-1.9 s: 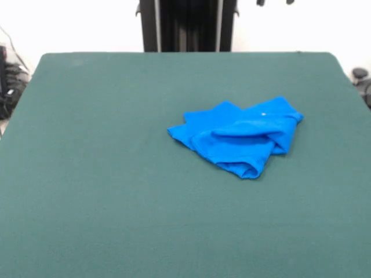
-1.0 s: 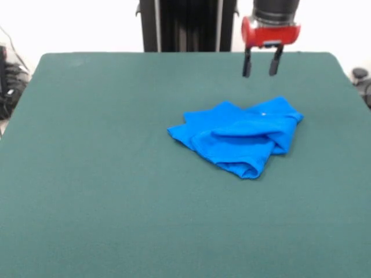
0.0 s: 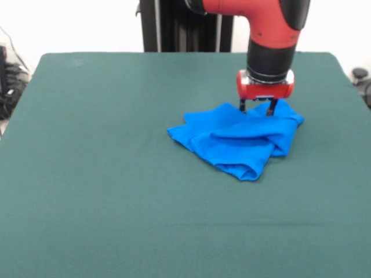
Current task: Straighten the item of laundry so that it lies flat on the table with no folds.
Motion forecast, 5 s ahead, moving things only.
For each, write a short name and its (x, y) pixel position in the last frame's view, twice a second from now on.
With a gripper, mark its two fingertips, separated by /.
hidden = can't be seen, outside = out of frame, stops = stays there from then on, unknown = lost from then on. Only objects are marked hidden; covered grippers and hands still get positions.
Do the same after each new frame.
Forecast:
gripper: (265, 123)/(245, 123) (265, 124)/(245, 124) (265, 124)/(245, 124) (268, 114)/(247, 114) (278, 99)/(254, 98) (279, 97)/(255, 96) (267, 103)/(243, 102) (221, 118)/(199, 115) (198, 126)/(177, 122) (205, 136)/(185, 132) (207, 137)/(187, 134)

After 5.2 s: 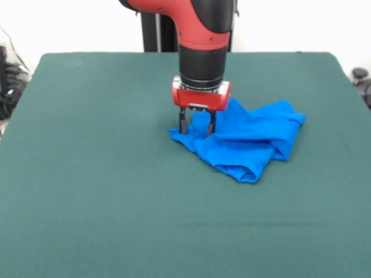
blue T-shirt: (240, 138) (240, 138) (241, 138) (242, 138) (242, 138) (242, 139) (245, 140) (241, 139) (244, 142) (228, 142) (205, 136)
gripper: (207, 137)/(187, 134) (207, 137)/(187, 134) (206, 138)/(189, 135) (200, 137)/(199, 137) (200, 138)/(199, 137) (200, 137)/(200, 137) (203, 132)/(203, 132) (203, 120)/(202, 120) (208, 121)/(207, 121) (192, 121)/(191, 121) (165, 114)/(164, 114)

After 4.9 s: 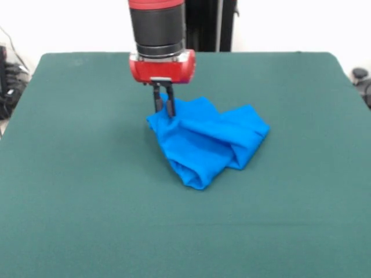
blue T-shirt: (205, 138) (202, 129) (206, 122) (205, 118) (195, 116) (182, 114) (180, 116) (180, 118) (181, 118) (183, 119) (180, 122)
gripper: (168, 115)/(168, 115) (169, 102)/(168, 102) (178, 90)/(177, 90) (178, 88)/(177, 88) (163, 87)/(162, 87) (147, 89)/(146, 89) (144, 98)/(143, 98) (153, 106)/(137, 107) (157, 110)/(139, 112) (159, 111)/(141, 114) (159, 107)/(139, 109)

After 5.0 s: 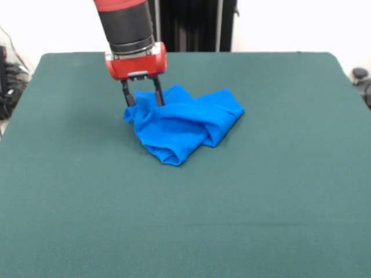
blue T-shirt: (180, 122) (179, 124) (179, 124) (179, 124) (179, 124) (179, 124) (178, 125) (177, 125) (176, 126) (175, 128) (175, 129)
gripper: (159, 107)/(139, 109) (155, 98)/(133, 100) (155, 97)/(133, 100) (178, 102)/(157, 105) (204, 111)/(183, 115) (208, 126)/(188, 131) (204, 128)/(190, 131) (195, 131)/(195, 131) (194, 130)/(194, 130) (191, 116)/(191, 116) (189, 112)/(189, 112)

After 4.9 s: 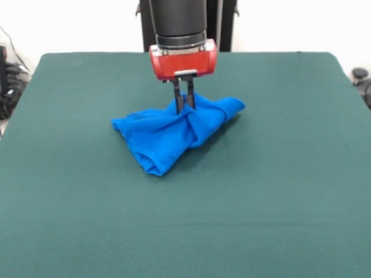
blue T-shirt: (173, 129) (178, 128) (186, 126) (219, 111) (276, 74) (287, 55) (294, 50) (284, 34) (275, 9) (241, 4) hidden
gripper: (188, 112)/(188, 112) (197, 115)/(197, 115) (209, 114)/(209, 114) (236, 83)/(236, 83) (284, 8)/(284, 8) outside outside outside outside outside outside

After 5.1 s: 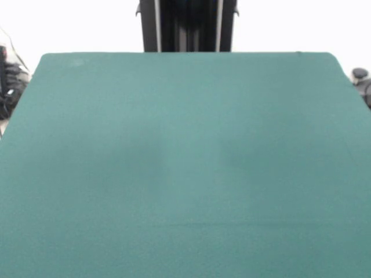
blue T-shirt: hidden hidden (199, 103) (210, 133) stops

